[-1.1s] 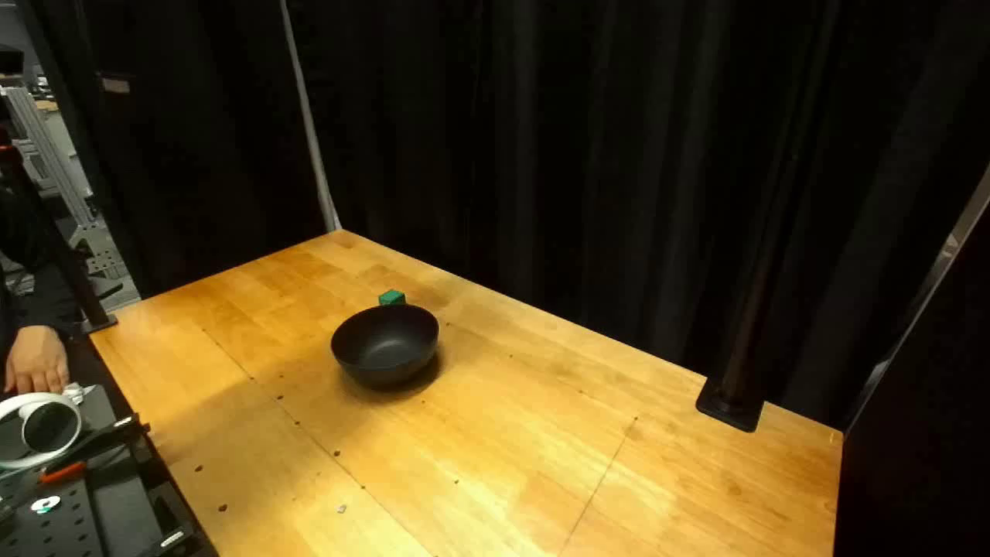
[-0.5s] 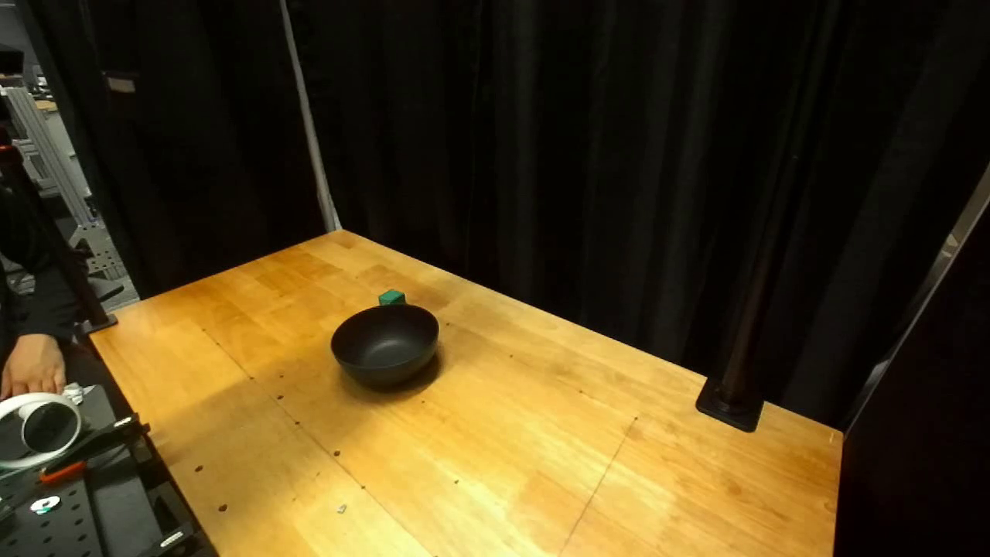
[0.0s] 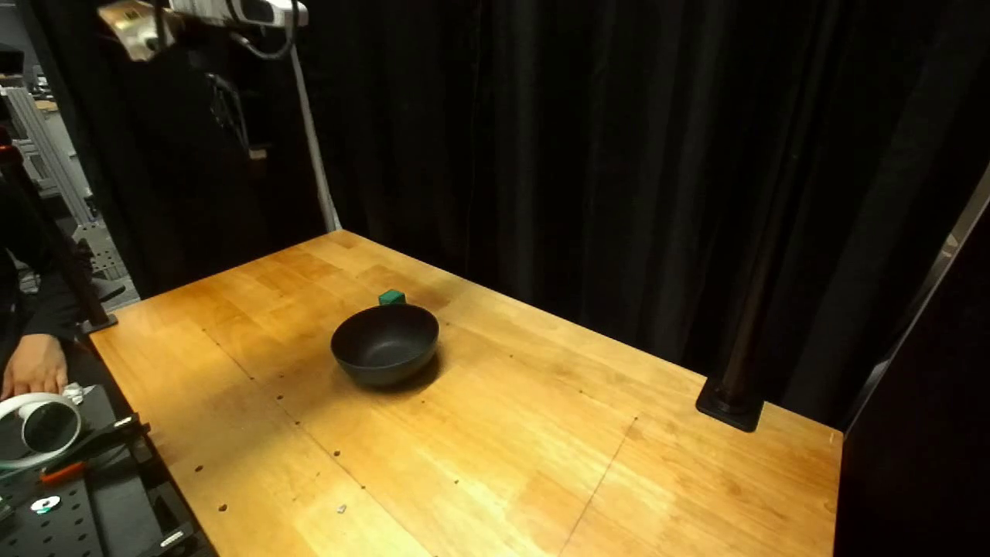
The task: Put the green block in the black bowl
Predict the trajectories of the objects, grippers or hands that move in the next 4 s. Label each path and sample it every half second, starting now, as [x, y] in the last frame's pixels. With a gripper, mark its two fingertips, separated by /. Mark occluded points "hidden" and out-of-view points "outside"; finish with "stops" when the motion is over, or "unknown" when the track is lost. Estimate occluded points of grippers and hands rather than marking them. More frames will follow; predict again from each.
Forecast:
green block: [391, 300] [391, 300] [391, 300] [391, 300] [391, 300] [392, 300] [395, 284] [387, 307] [371, 362]
gripper: [261, 175]/[239, 155] [347, 240]/[323, 226] [373, 280]/[352, 268] [386, 292]/[365, 281] [397, 303]/[376, 292] [400, 310]/[389, 303] [398, 297]/[388, 292] [406, 273]/[398, 269] [384, 250]/[374, 241]

